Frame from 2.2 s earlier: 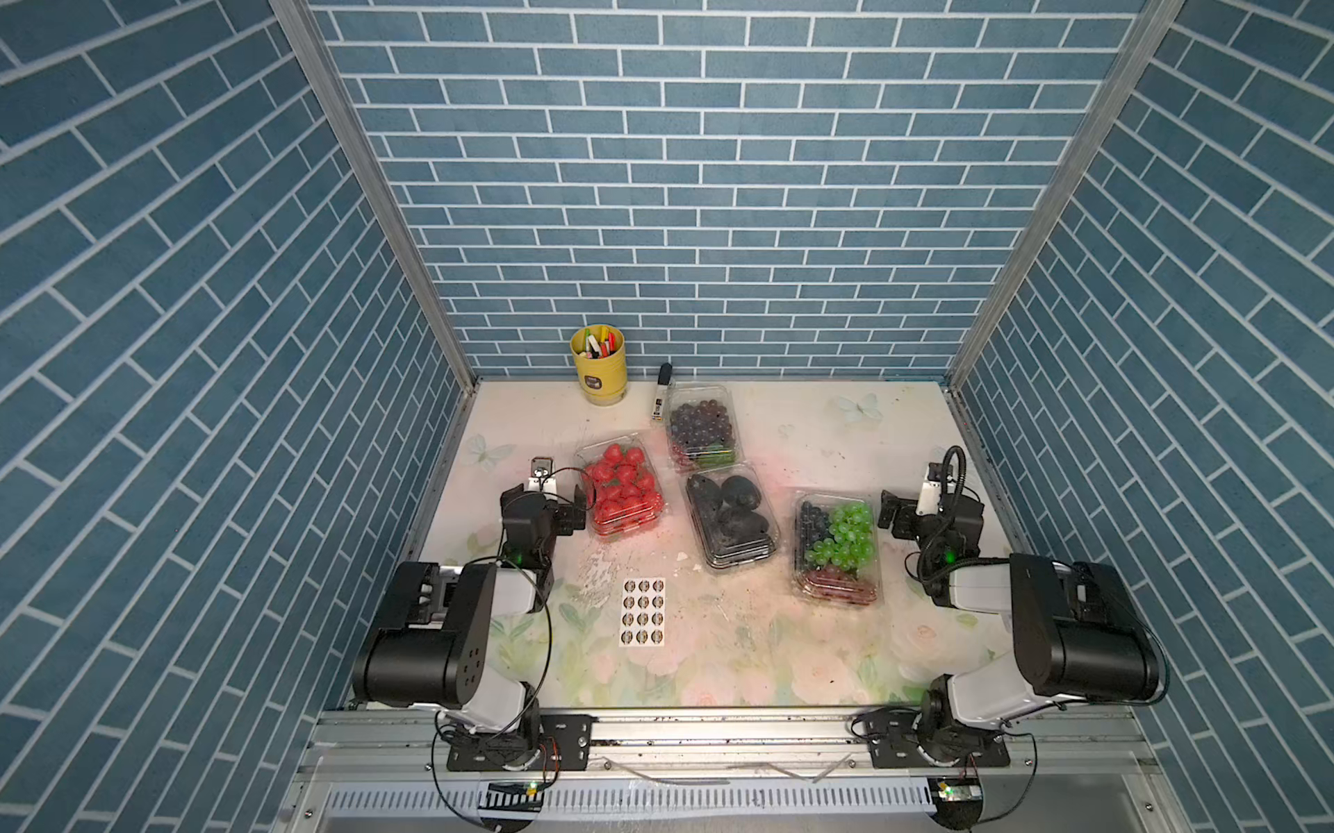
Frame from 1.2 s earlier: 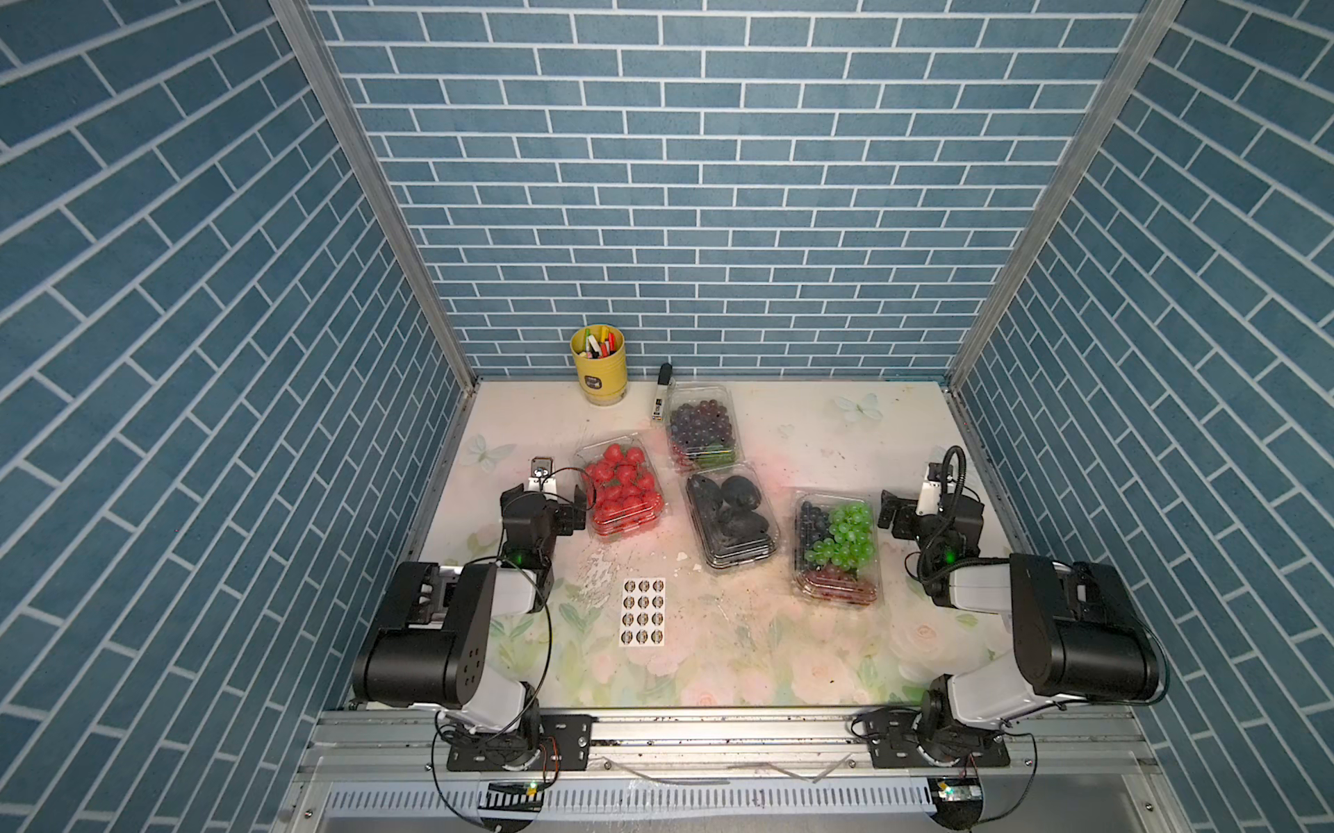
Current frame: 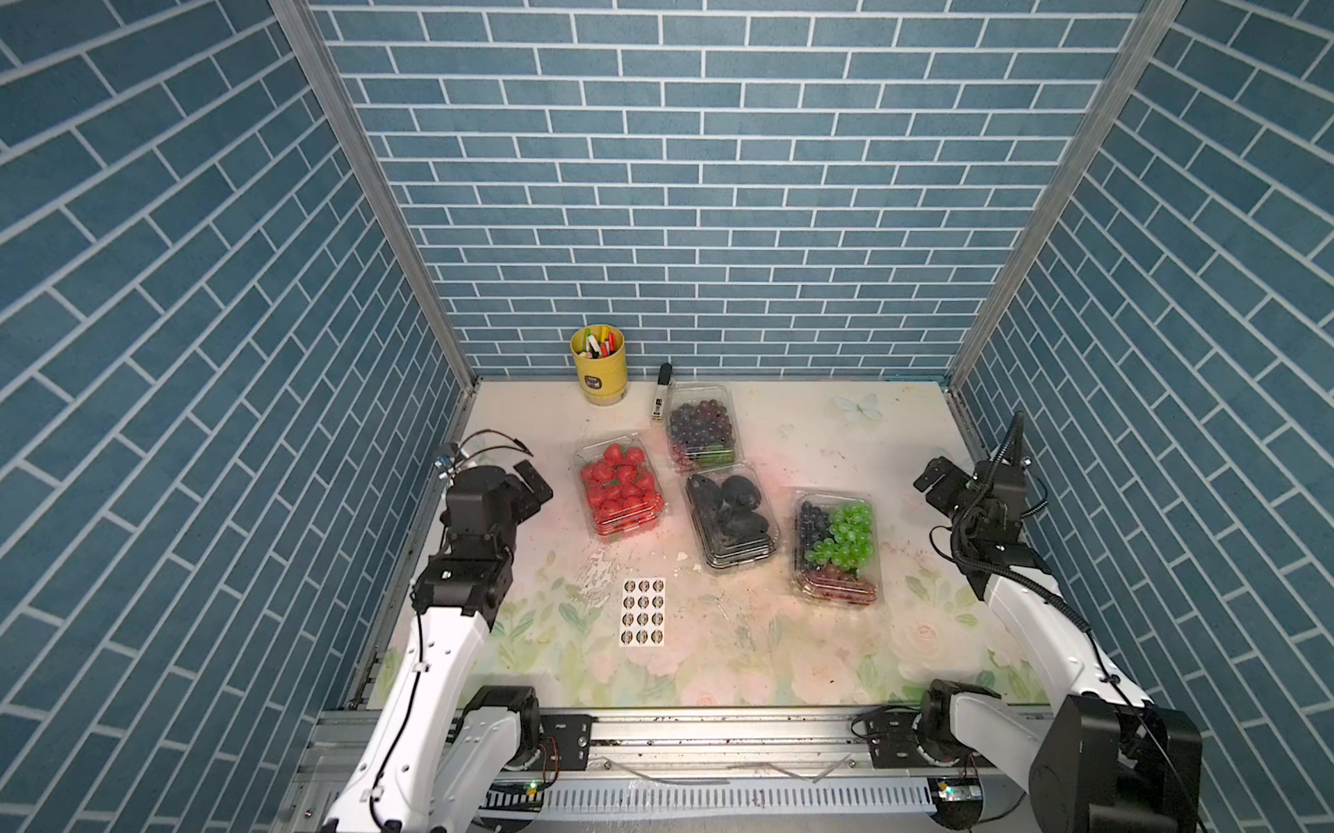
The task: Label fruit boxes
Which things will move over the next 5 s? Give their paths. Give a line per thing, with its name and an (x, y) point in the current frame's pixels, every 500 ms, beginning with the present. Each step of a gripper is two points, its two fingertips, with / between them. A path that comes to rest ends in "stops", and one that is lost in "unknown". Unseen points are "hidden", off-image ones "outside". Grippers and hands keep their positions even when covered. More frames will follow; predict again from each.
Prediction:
left gripper: (486, 481)/(525, 464) (571, 574)/(599, 563) (625, 615)/(651, 614) (652, 627)/(681, 631) (657, 632)/(686, 636) (655, 634)/(684, 638) (650, 636)/(678, 639) (648, 637)/(674, 639) (654, 635)/(676, 637) (657, 628)/(672, 631) (653, 621)/(668, 623)
right gripper: (919, 481)/(942, 460) (831, 519)/(833, 484) (801, 539)/(800, 497) (803, 540)/(805, 496) (803, 541)/(807, 498) (802, 543)/(806, 499) (800, 545)/(804, 502) (798, 548)/(803, 504) (797, 548)/(802, 505) (788, 549)/(784, 509) (774, 550)/(758, 514)

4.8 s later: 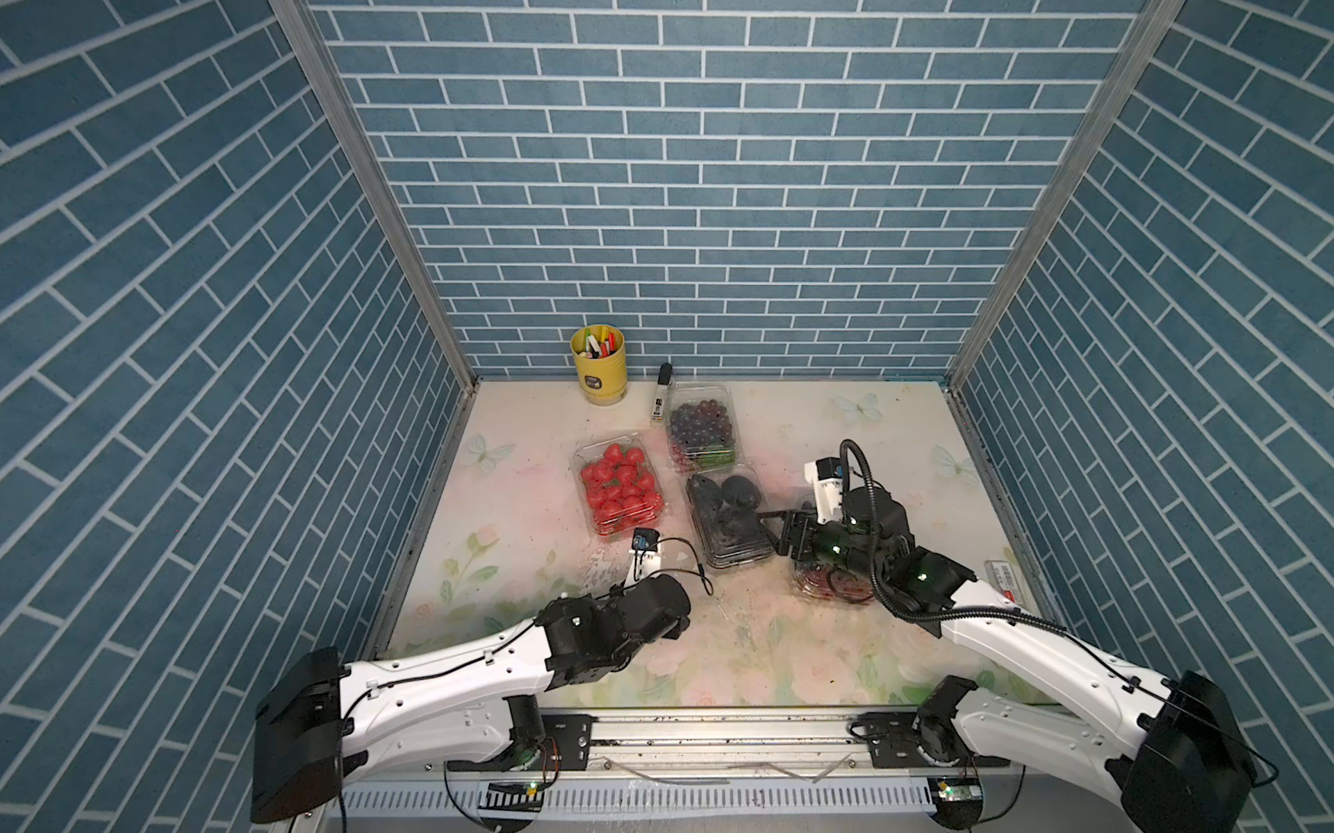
white sticker sheet: hidden (642, 604) (642, 604) (643, 603) (649, 600) (654, 600) hidden hidden hidden (663, 566) (667, 560)
left gripper: (657, 619)/(669, 621) (650, 624)/(667, 626) (651, 626)/(670, 628) (656, 624)/(674, 626) (665, 621)/(679, 623) (665, 620)/(671, 622) (657, 617)/(664, 620) (656, 612)/(662, 614) (658, 604)/(664, 606) (660, 597)/(666, 599) (664, 587)/(670, 589)
right gripper: (775, 550)/(759, 514) (775, 549)/(758, 514) (780, 546)/(763, 510) (780, 546)/(763, 510) (780, 546)/(763, 510) (776, 548)/(759, 513) (762, 555)/(745, 523) (751, 559)/(735, 529) (742, 559)/(727, 532) (733, 560)/(718, 536) (709, 559)/(695, 541)

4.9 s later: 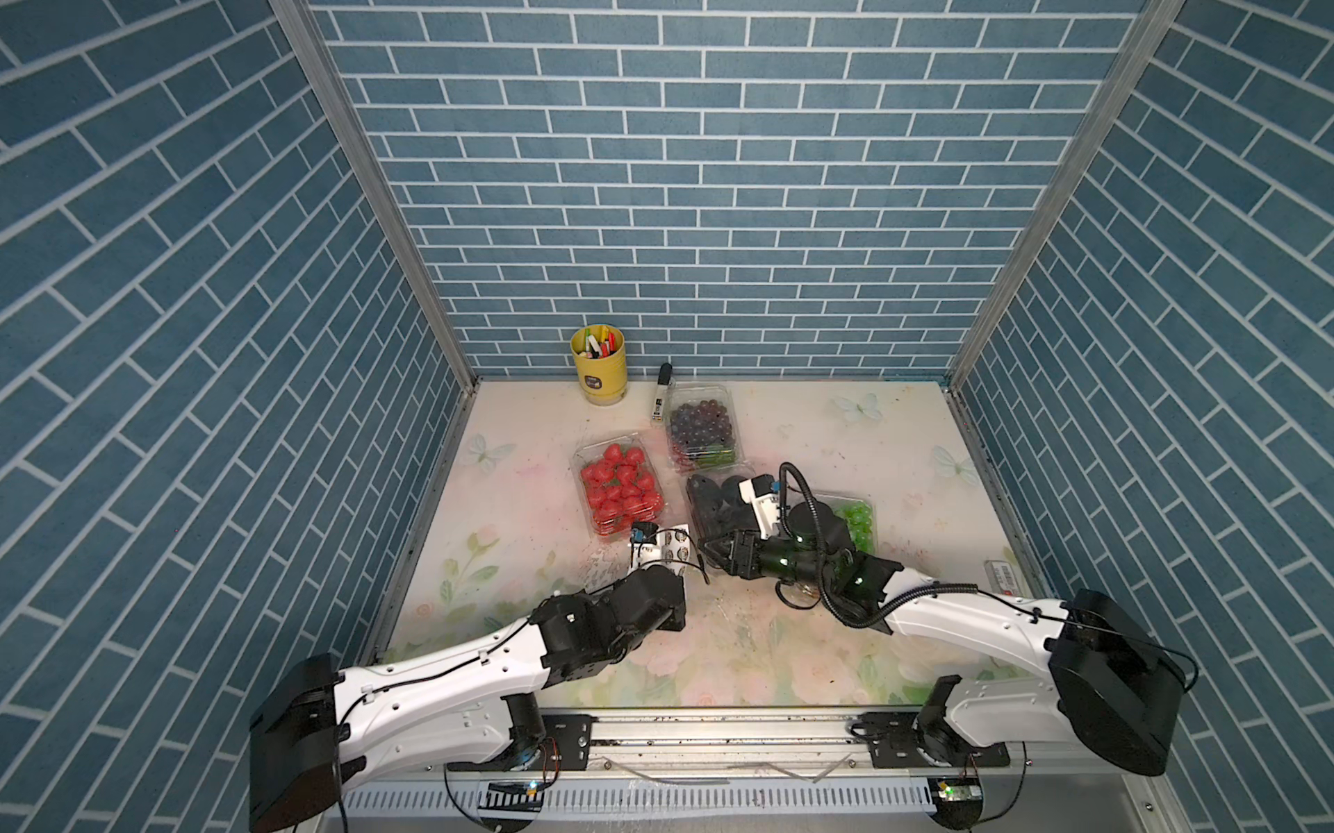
white sticker sheet: (667, 560) (670, 560) (677, 556) (706, 529) (729, 459) (731, 443) (730, 441) (725, 443) stops
small round fruit sticker: hidden hidden hidden (725, 550) (746, 484) (746, 468) (744, 466) (741, 471) stops
left gripper: (663, 587)/(669, 589) (669, 587)/(675, 589) (677, 583)/(683, 585) (700, 550)/(702, 556) (721, 489)/(723, 495) (722, 468)/(725, 474) (720, 463)/(722, 469) stops
right gripper: (711, 560)/(696, 541) (702, 555)/(688, 539) (700, 550)/(689, 537) (723, 518)/(715, 506) (746, 446)/(744, 438) (747, 427)/(747, 420) (746, 423)/(746, 419) (748, 427)/(748, 421) (755, 445)/(755, 439) (733, 471)/(731, 460) (730, 473)/(727, 462)

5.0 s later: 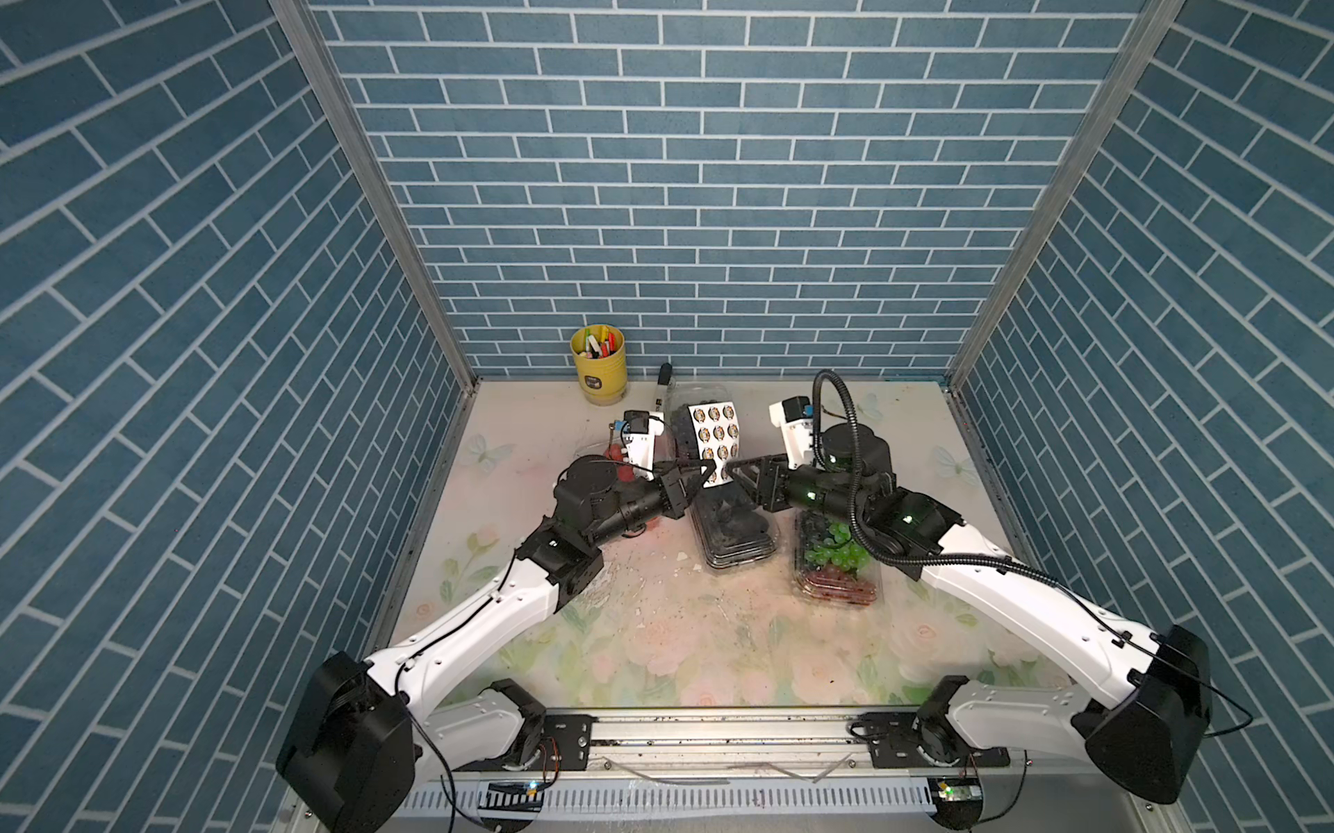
white sticker sheet: (715, 444) (716, 445) (717, 446) (717, 446) (717, 446) (717, 446) (717, 444) (716, 444) (702, 441) (689, 445) (680, 455)
left gripper: (713, 462)/(715, 469) (713, 464)/(715, 470) (713, 464)/(715, 471) (713, 464)/(715, 471) (713, 464)/(715, 471) (713, 464)/(715, 471) (713, 464)/(715, 471) (713, 464)/(715, 471) (702, 460)/(704, 466) (688, 464)/(690, 470) (678, 475)/(680, 481)
right gripper: (730, 473)/(727, 462) (724, 473)/(722, 462) (721, 473)/(719, 462) (721, 473)/(719, 463) (723, 473)/(721, 467) (721, 473)/(719, 469) (724, 473)/(722, 469) (727, 473)/(725, 469) (744, 476)/(743, 471) (794, 496)/(794, 491) (818, 527)/(819, 522)

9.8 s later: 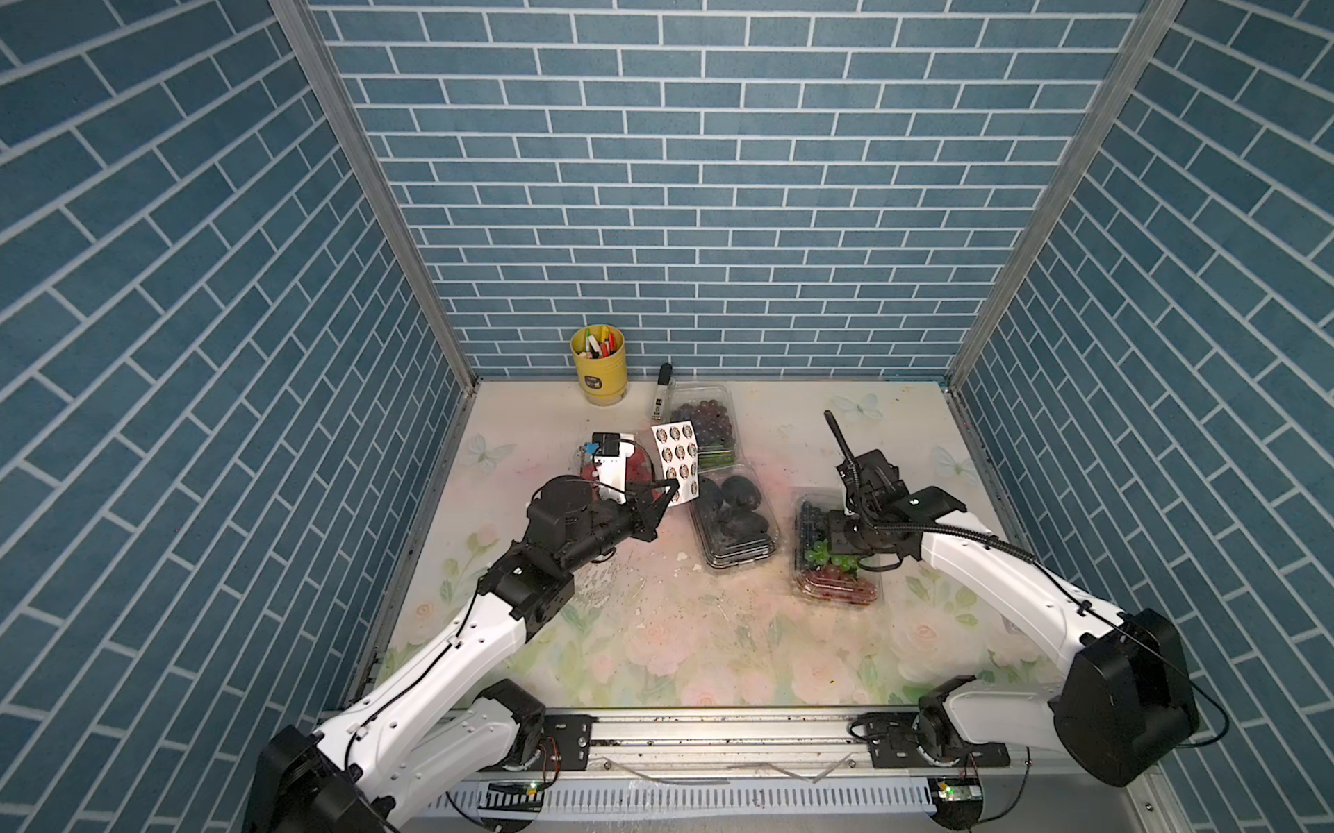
white sticker sheet: (677, 460) (683, 460) (689, 459) (708, 449) (719, 446) stops
left gripper: (675, 481)/(677, 487) (681, 480)/(683, 486) (687, 478)/(689, 484) (703, 468)/(705, 474) (712, 466)/(714, 473) stops
right gripper: (832, 552)/(830, 512) (825, 543)/(822, 505) (817, 532)/(810, 495) (779, 487)/(755, 457) (745, 455)/(736, 442) (733, 449)/(730, 442) stops

